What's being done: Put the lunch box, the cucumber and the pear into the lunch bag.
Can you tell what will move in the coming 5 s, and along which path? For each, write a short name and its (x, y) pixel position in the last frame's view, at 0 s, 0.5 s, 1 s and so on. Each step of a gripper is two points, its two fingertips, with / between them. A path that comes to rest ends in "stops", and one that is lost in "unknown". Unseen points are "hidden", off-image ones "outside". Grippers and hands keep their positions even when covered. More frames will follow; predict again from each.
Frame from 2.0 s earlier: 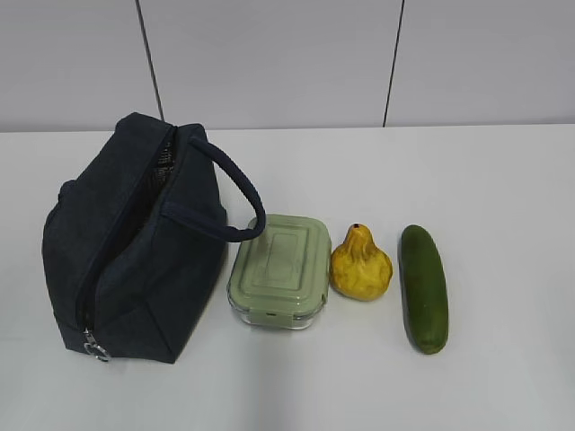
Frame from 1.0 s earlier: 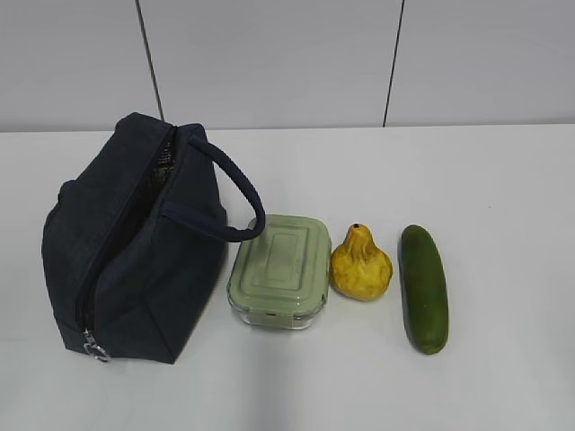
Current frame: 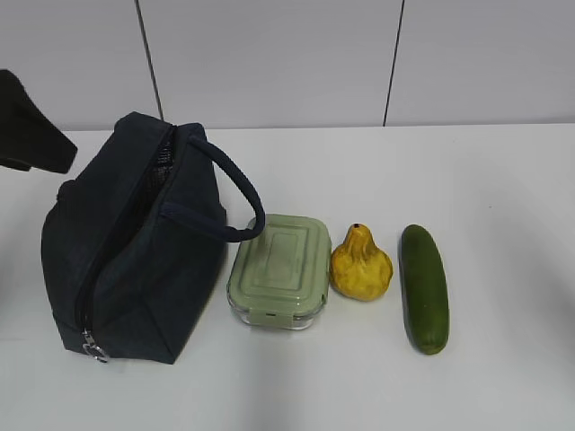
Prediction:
green cucumber: (424, 288) (424, 288) (424, 288) (424, 288) (424, 288) (424, 288) (425, 288) (430, 280) (381, 126) (187, 80) (136, 103)
robot's left gripper: (36, 160)/(63, 160) (49, 202)/(78, 206) (66, 219)/(91, 221) (81, 225)/(82, 225) (81, 224)/(82, 224) (82, 221)/(82, 221) stops
robot's right gripper: outside (531, 200)/outside (483, 218)/(524, 223) (433, 239)/(471, 244) (419, 225)/(455, 229) (402, 235)/(437, 235) (399, 245)/(438, 245) (406, 251)/(432, 251) (355, 77)/(382, 74) outside (116, 129)/(148, 122)

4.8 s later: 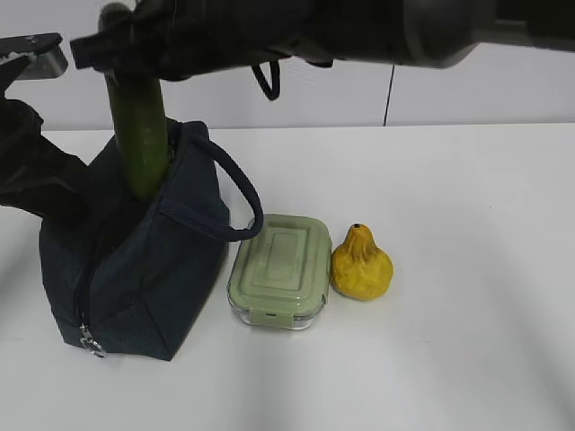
yellow pear: (361, 266) (361, 266) (361, 266) (361, 266) (362, 265) (303, 194) (183, 140) (141, 197) (158, 225) hidden hidden
robot's right gripper: (109, 56)/(143, 52) (109, 151)/(161, 136) (277, 136)/(321, 131) (345, 214)/(384, 205) (343, 247)/(371, 240) (333, 177)/(348, 175) (137, 74)/(155, 72) (168, 194)/(183, 186) (167, 155)/(210, 141) (311, 246)/(346, 252) (316, 250)/(341, 273)

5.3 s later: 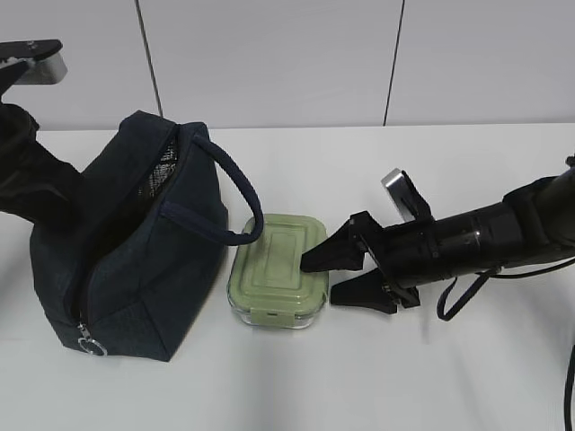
green-lidded lunch box: (279, 270) (279, 270) (279, 270) (278, 270) (277, 272) (285, 258) (299, 235) (302, 115) (284, 52) (157, 74) (149, 164)
robot's right gripper: (305, 264)/(329, 293) (302, 241)/(325, 267) (302, 253)/(326, 278) (295, 256)/(320, 280) (297, 259)/(318, 278) (296, 263)/(311, 279) (317, 226)/(333, 240) (328, 137)/(346, 145) (337, 50)/(357, 56) (168, 38)/(199, 37) (171, 167)/(195, 151)

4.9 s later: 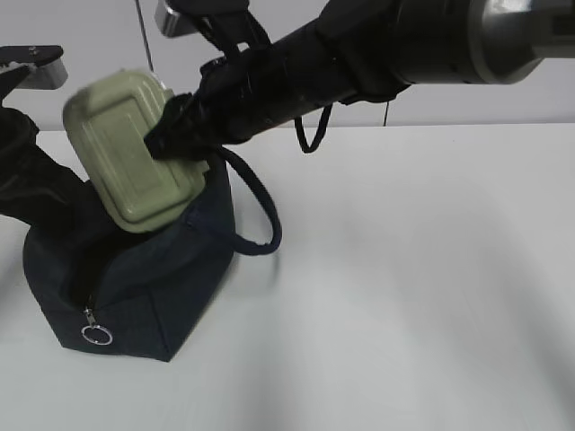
dark blue lunch bag: (132, 242) (156, 242) (150, 243) (143, 242) (145, 242) (172, 237) (256, 225) (265, 226) stops
green-lidded lunch box: (137, 152) (195, 212) (190, 218) (191, 228) (192, 229) (215, 228) (296, 217) stops
green cucumber: hidden hidden hidden (124, 250) (124, 250) (145, 247) (227, 238) (234, 241) stops
robot's left gripper: (72, 228)/(72, 228) (75, 223)/(75, 223) (75, 223)/(75, 223) (75, 224)/(75, 224) (75, 223)/(75, 223) (82, 223)/(83, 223) (182, 211)/(182, 211) (176, 182)/(206, 188) (146, 151)/(180, 160) (109, 210)/(144, 228) (111, 209)/(144, 226)
robot's right gripper: (158, 142)/(184, 130) (208, 208)/(227, 188) (199, 211)/(222, 190) (173, 138)/(217, 122) (213, 184)/(256, 174) (264, 198)/(266, 198) (335, 192)/(337, 191) (311, 175)/(357, 161) (303, 162)/(350, 137) (277, 362)/(322, 304) (276, 346)/(313, 314)

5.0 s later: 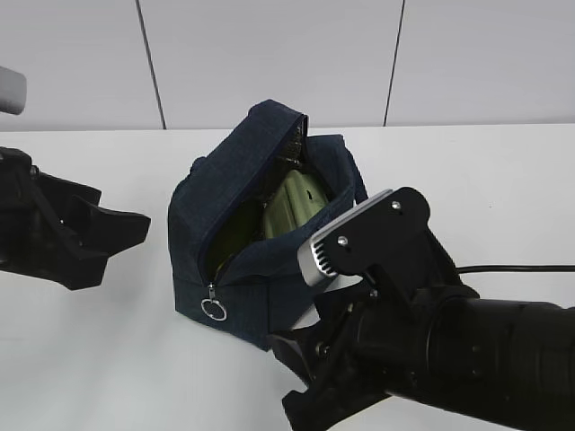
robot's left gripper: (111, 209)/(144, 226) (113, 214)/(145, 232) (114, 215)/(145, 232) (116, 216)/(143, 230) (118, 217)/(141, 229) (119, 218)/(140, 229) stops
robot's right gripper: (276, 347)/(314, 314) (275, 346)/(312, 314) (293, 328)/(329, 296) (261, 367)/(283, 333) (266, 372)/(285, 345) (222, 411)/(240, 383) (211, 367)/(235, 341) (206, 334)/(232, 311) (199, 335)/(225, 312) (215, 324)/(215, 324) (216, 289)/(216, 289)

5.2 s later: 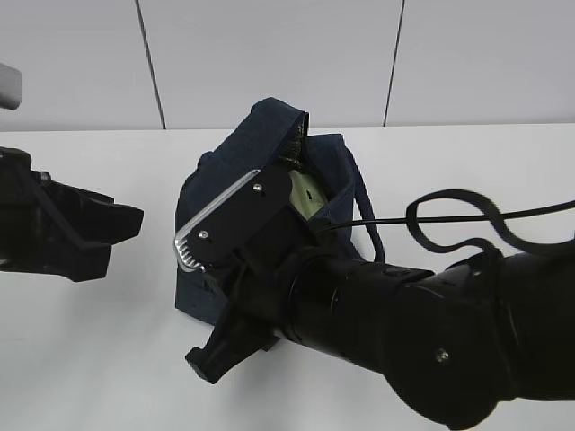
robot's left gripper: (121, 213)/(141, 221) (129, 258)/(146, 267) (143, 209)/(153, 211) (167, 216)/(176, 221) (162, 243)/(166, 257) (197, 264)/(202, 281) (202, 268)/(203, 269) (198, 283)/(198, 284) (199, 282)/(199, 282) (197, 284)/(197, 284) (194, 289)/(195, 290)
robot's right gripper: (214, 279)/(214, 279) (217, 279)/(217, 279) (217, 283)/(217, 283) (217, 285)/(217, 285) (218, 285)/(218, 285) (218, 285)/(218, 285) (205, 258)/(205, 258) (251, 191)/(251, 191) (274, 146)/(274, 146) (268, 116)/(268, 116) (305, 93)/(305, 93)

